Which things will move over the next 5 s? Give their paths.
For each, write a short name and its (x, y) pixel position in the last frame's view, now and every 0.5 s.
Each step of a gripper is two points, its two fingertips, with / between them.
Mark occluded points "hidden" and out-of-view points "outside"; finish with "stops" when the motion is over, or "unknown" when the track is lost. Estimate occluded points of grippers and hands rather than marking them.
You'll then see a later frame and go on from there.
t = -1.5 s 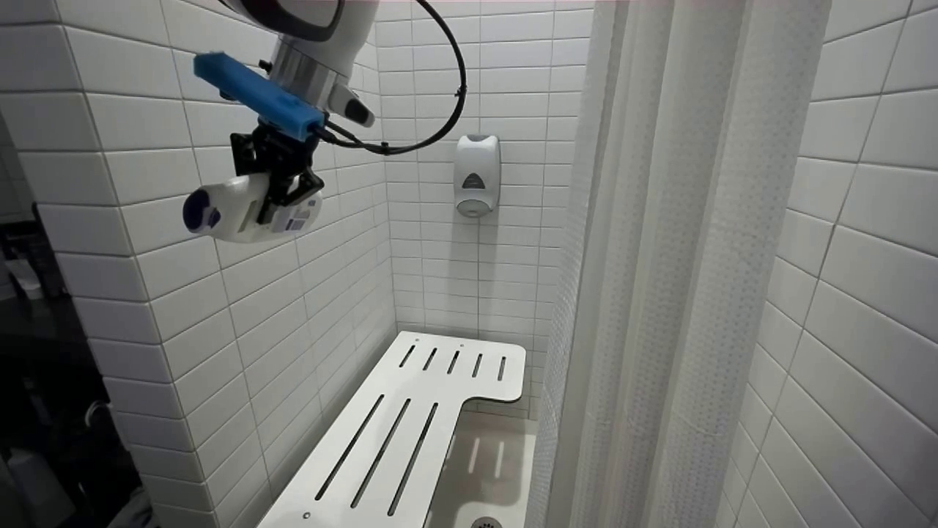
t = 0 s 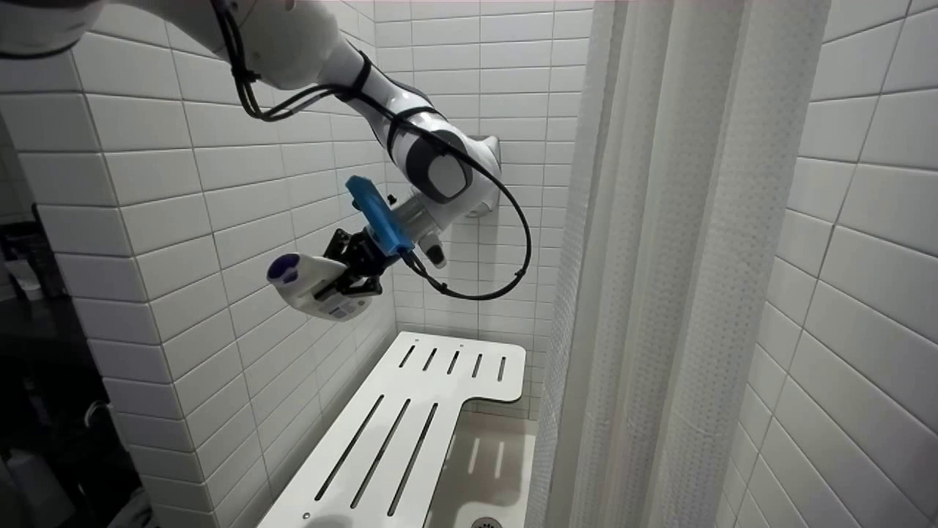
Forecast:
white bottle with blue cap: (321, 287) (330, 301) (339, 314) (344, 315) (354, 318) (366, 335) (369, 357) (360, 373) (351, 384) (348, 403) (361, 412)
black two-finger gripper: (318, 298)/(312, 276) (325, 311)/(320, 289) (333, 323)/(327, 303) (337, 324)/(332, 303) (346, 326)/(342, 306) (357, 340)/(354, 323) (360, 362)/(357, 344) (353, 378)/(350, 360) (345, 387)/(342, 370) (342, 403)/(341, 387) (353, 415)/(352, 399)

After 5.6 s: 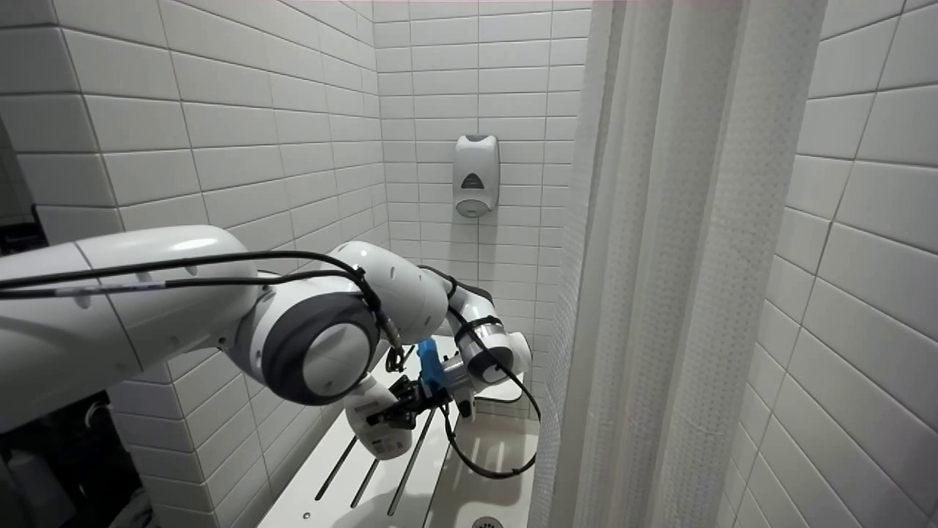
white bottle with blue cap: (377, 418) (375, 419) (361, 414) (363, 412) (362, 414) (363, 414) (360, 414) (372, 422) (376, 428) (373, 435) (371, 444)
black two-finger gripper: (368, 421)/(365, 405) (365, 425)/(364, 408) (352, 419)/(350, 402) (354, 416)/(353, 400) (352, 415)/(352, 400) (353, 416)/(352, 400) (349, 417)/(349, 400) (361, 425)/(362, 409) (365, 431)/(366, 415) stops

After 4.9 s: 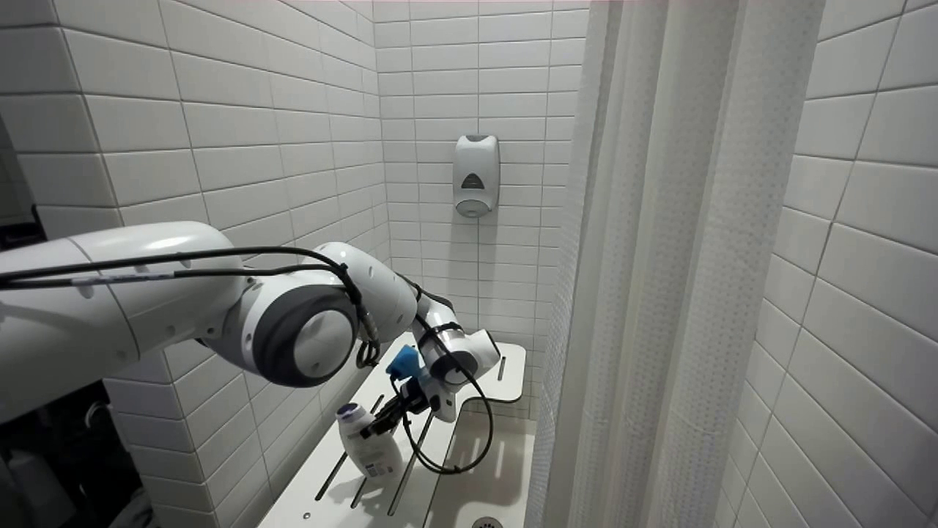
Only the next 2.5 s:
black two-finger gripper: (362, 436)/(361, 415) (363, 429)/(363, 410) (363, 422)/(365, 404) (363, 406)/(369, 385) (368, 380)/(372, 362) (384, 359)/(386, 348)

